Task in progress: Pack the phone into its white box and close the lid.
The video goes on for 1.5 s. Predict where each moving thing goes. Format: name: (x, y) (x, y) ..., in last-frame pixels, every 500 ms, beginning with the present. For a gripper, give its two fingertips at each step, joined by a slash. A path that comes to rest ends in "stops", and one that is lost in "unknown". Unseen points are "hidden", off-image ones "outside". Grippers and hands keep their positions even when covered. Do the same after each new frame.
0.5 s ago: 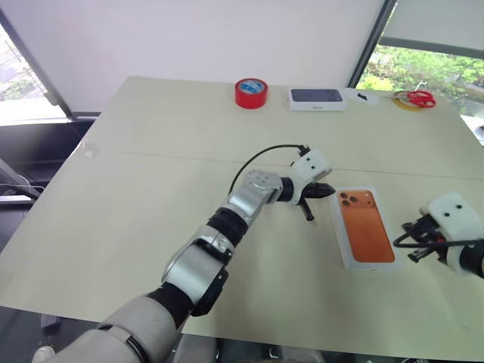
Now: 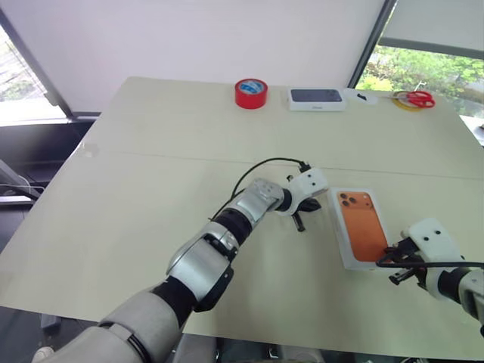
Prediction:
left gripper: (321, 206)/(320, 208) (281, 168)/(280, 170) (217, 152)/(216, 155) (181, 154)/(181, 156)
right gripper: (384, 251)/(386, 249) (374, 213)/(377, 211) (359, 196)/(361, 194) (352, 195)/(354, 193)

